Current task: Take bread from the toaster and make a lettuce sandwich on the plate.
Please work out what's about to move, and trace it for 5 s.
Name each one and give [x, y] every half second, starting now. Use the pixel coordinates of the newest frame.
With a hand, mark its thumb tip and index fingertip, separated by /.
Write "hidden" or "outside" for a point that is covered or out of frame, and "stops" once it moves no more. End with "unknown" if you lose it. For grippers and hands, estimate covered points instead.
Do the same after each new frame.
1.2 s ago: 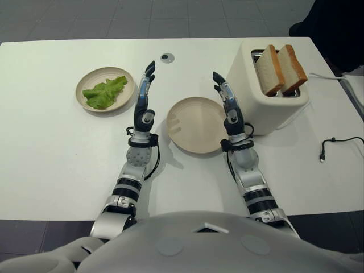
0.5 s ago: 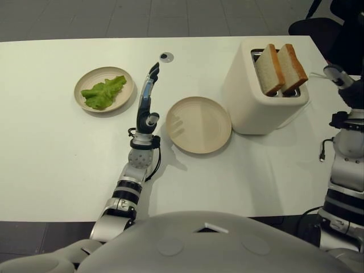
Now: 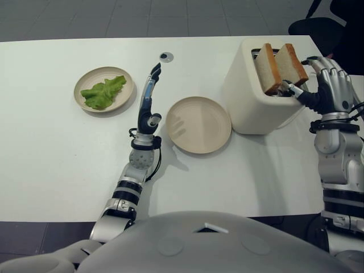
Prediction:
slice of white bread: [289, 72] [246, 94] [203, 116] [183, 126] [179, 128] [174, 139] [168, 152] [171, 153] stops
slice of white bread: [267, 71] [268, 71] [268, 71] [268, 71] [268, 71] [268, 71] [269, 71] [269, 71] [269, 71] [270, 70] [272, 56]
green lettuce leaf: [104, 93] [104, 93] [104, 93] [104, 93] [104, 93] [103, 92] [102, 92] [155, 119] [169, 139] [171, 148] [171, 148]
round beige plate: [198, 125] [198, 125] [198, 125] [195, 126] [188, 128] [178, 140] [168, 154] [172, 155] stops
left robot hand: [158, 117]/[160, 64] [149, 115]/[141, 64] [141, 113]/[122, 65] [132, 108]/[110, 67] [123, 100]/[102, 72] [114, 96]/[101, 78] [105, 93]/[102, 85] [153, 127]/[155, 120] [171, 157]/[178, 136] [172, 171]/[186, 135] [154, 157]/[170, 112]
right robot hand: [283, 83]/[301, 63] [247, 98]/[260, 81] [211, 113]/[218, 100] [195, 119]/[199, 107] [191, 120]/[195, 108] [192, 129]/[190, 97] [195, 139]/[184, 82] [225, 126]/[217, 62] [257, 100]/[268, 40] [272, 82]/[294, 42] [281, 66]/[299, 48]

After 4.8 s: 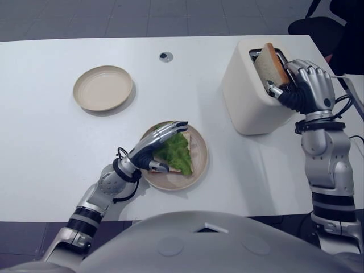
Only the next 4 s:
slice of white bread: [172, 153] [172, 153] [171, 153] [170, 152] [169, 151] [169, 139] [171, 118] [172, 105] [172, 97]
slice of white bread: [271, 70] [273, 35] [234, 78] [196, 120] [172, 143] [173, 131] [175, 109] [175, 95] [176, 87]
green lettuce leaf: [171, 148] [171, 148] [170, 147] [169, 146] [169, 144] [170, 133] [172, 111] [173, 98] [173, 90]
round beige plate: [172, 156] [172, 156] [172, 155] [171, 155] [171, 153] [171, 141] [173, 118] [173, 103] [173, 94]
left robot hand: [168, 169]/[187, 129] [133, 138]/[143, 88] [143, 157]/[156, 111] [154, 177]/[169, 134] [157, 175]/[175, 127] [150, 168]/[151, 161] [159, 156]/[160, 142] [136, 125]/[140, 93] [123, 106]/[129, 63]
right robot hand: [267, 83]/[285, 66] [301, 40]/[321, 22] [272, 62]/[281, 38] [243, 85]/[240, 54] [217, 110]/[198, 84] [180, 180]/[179, 171] [186, 158]/[185, 143] [215, 127]/[213, 97] [233, 108]/[230, 70]

